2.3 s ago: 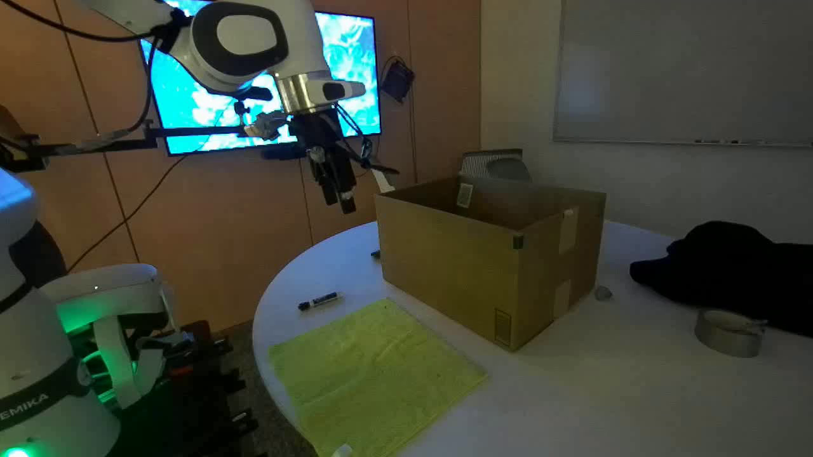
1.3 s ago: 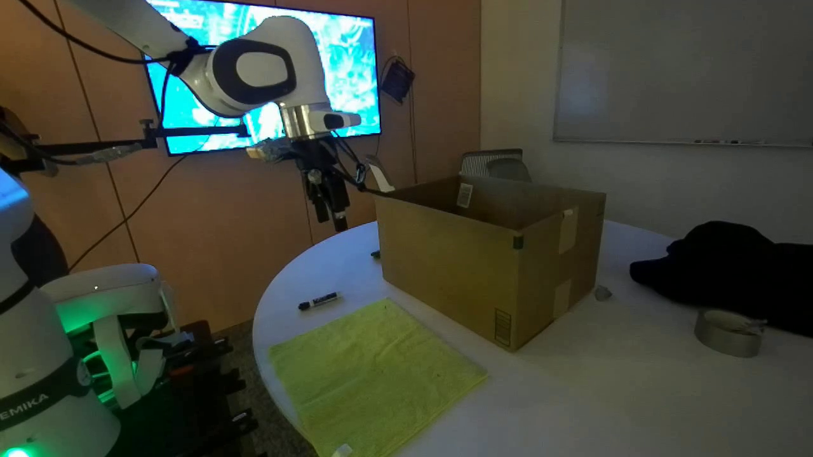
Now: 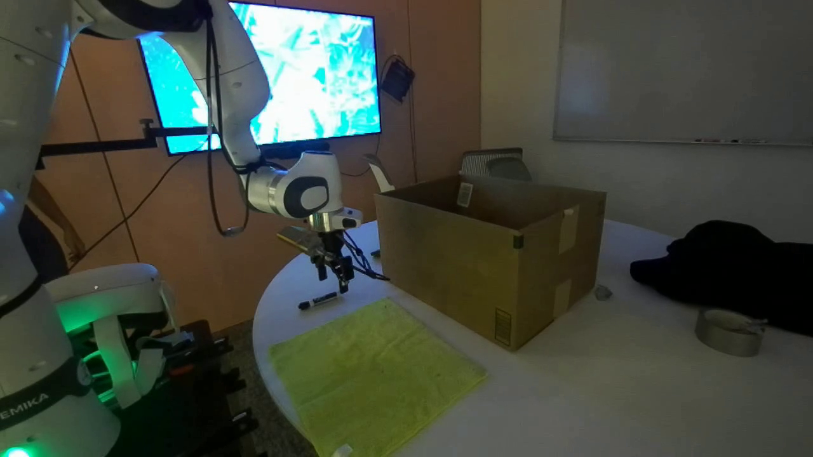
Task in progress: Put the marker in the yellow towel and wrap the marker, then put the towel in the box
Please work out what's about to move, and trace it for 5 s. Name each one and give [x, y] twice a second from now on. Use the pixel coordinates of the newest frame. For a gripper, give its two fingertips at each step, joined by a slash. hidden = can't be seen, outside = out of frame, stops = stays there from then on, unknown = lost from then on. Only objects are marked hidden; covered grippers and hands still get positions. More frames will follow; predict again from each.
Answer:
black and white marker: [319, 301] [319, 301] [319, 301] [319, 301] [321, 301] [329, 301] [346, 314] [367, 333] [376, 344] stops
gripper: [344, 291]/[324, 280] [335, 289]/[314, 277] [335, 301]/[314, 288] [339, 307]/[322, 298] [333, 302]/[327, 299] [338, 303]/[332, 300] [368, 306]/[361, 303] [390, 331]/[385, 327] [393, 352]/[388, 348] [393, 355]/[387, 350] [406, 350]/[388, 338]

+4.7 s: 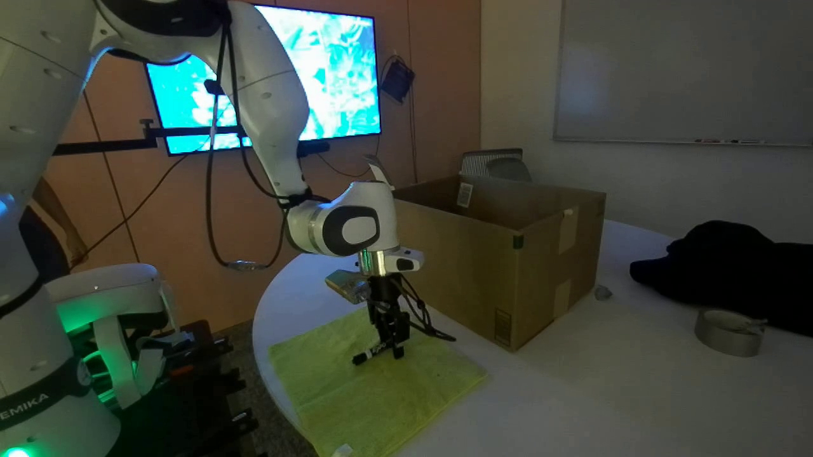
gripper: [399, 356]/[387, 347] [402, 340]/[382, 327] [375, 326]/[355, 314] [364, 327]/[343, 315] [365, 327]/[344, 316] [362, 327]/[354, 322] [371, 328]/[368, 327] [402, 323]/[399, 321] [415, 344]/[413, 342] [415, 355]/[407, 343] [410, 357]/[399, 337]

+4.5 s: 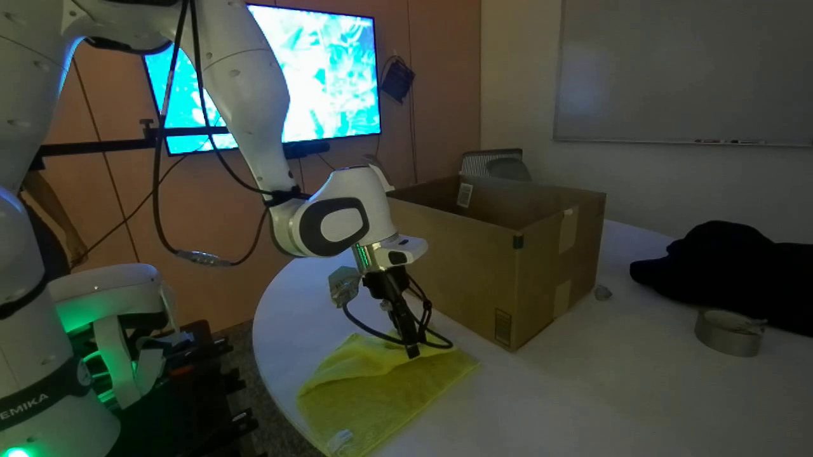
yellow towel: [380, 387] [380, 387] [380, 386] [380, 386] [380, 386] [380, 386] [381, 386] [384, 384] [389, 380] [401, 371] [411, 354]
gripper: [415, 355]/[407, 343] [411, 357]/[400, 337] [388, 366]/[376, 342] [359, 389]/[345, 363] [347, 415]/[333, 386] [341, 430]/[325, 400] [344, 436]/[326, 405] [351, 433]/[333, 408] [358, 420]/[352, 413] [378, 401]/[378, 401] [400, 352]/[400, 352]

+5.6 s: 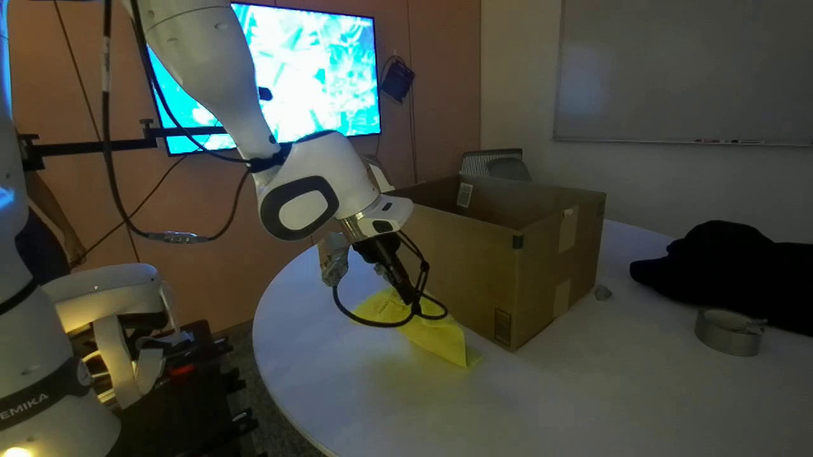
yellow towel: [420, 325] [425, 326] [431, 325] [438, 335] [448, 341] [452, 340] [453, 340] [453, 340] [454, 340] [455, 341] [470, 350]
gripper: [412, 300]/[412, 300] [432, 311]/[432, 311] [446, 321]/[446, 320] [467, 346]/[467, 346] [471, 366]/[474, 358] [498, 352]/[506, 329] [489, 293]/[485, 272] [447, 270]/[434, 256] [428, 293]/[407, 281] [443, 332]/[419, 319] [468, 347]/[441, 332]

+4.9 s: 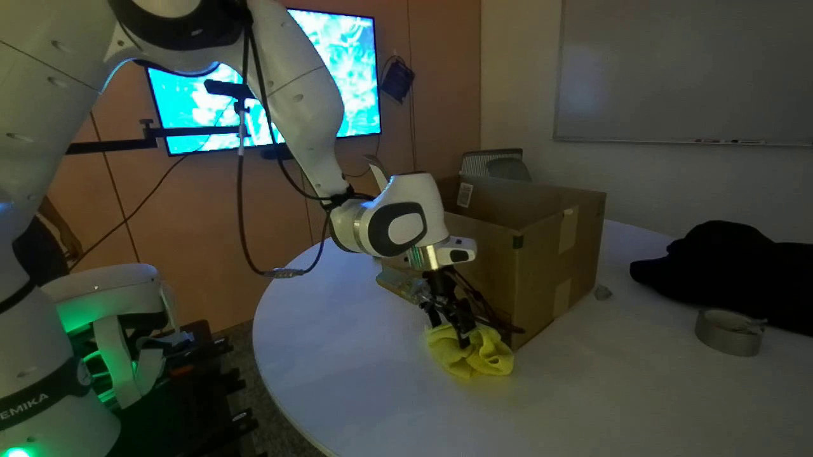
yellow towel: [469, 349] [476, 353] [476, 352] [470, 348] [460, 339] [441, 283] [464, 188] hidden hidden hidden hidden
gripper: [465, 346]/[439, 331] [474, 356]/[445, 341] [472, 356]/[446, 343] [467, 354]/[459, 350] [451, 334]/[447, 332] [428, 273]/[425, 272] [450, 177]/[447, 177] [447, 131]/[445, 132] [468, 177]/[465, 176] [500, 202]/[485, 198] [498, 190]/[473, 187]

